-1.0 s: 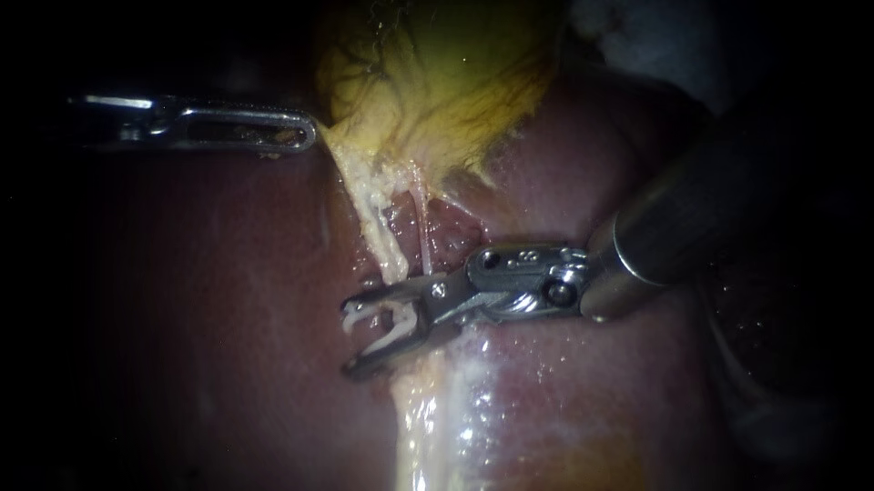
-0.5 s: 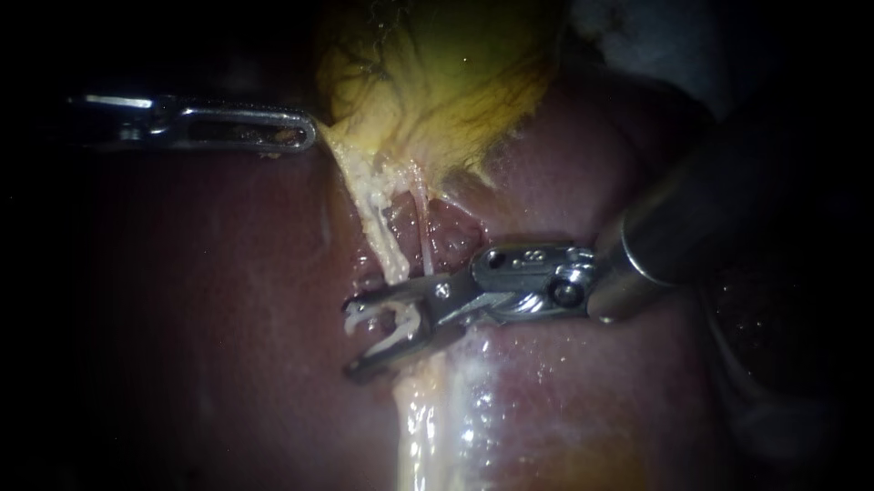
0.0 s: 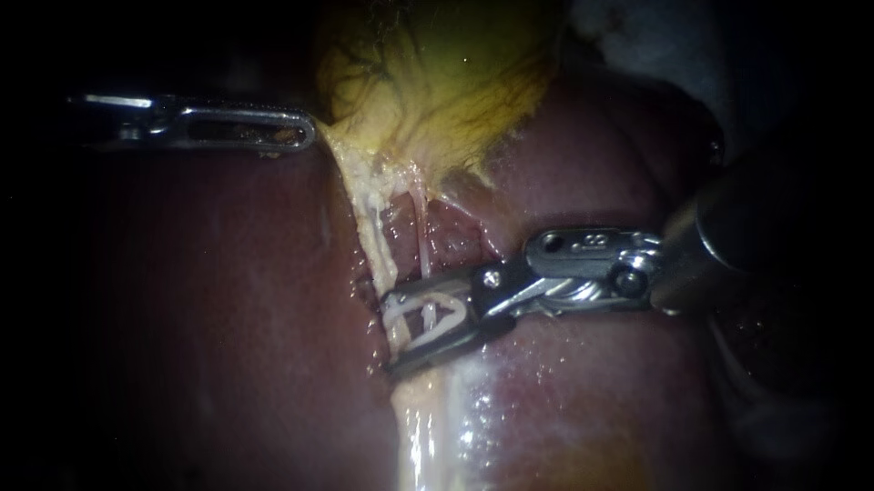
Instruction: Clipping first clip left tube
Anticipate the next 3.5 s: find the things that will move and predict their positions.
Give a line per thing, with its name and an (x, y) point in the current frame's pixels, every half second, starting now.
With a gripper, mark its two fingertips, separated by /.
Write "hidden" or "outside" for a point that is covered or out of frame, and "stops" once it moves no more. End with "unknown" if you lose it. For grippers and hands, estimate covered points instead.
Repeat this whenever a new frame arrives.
white surgical clip: (429, 322) (432, 321) (436, 320) (440, 319) (427, 335) (414, 350) (402, 366) (389, 374)
right gripper: (382, 300)/(386, 372) (386, 303)/(393, 370) (391, 306)/(399, 368) (395, 308)/(406, 366) (378, 325)/(395, 383) (362, 342)/(385, 401) (345, 359)/(374, 419) (336, 379)/(344, 401)

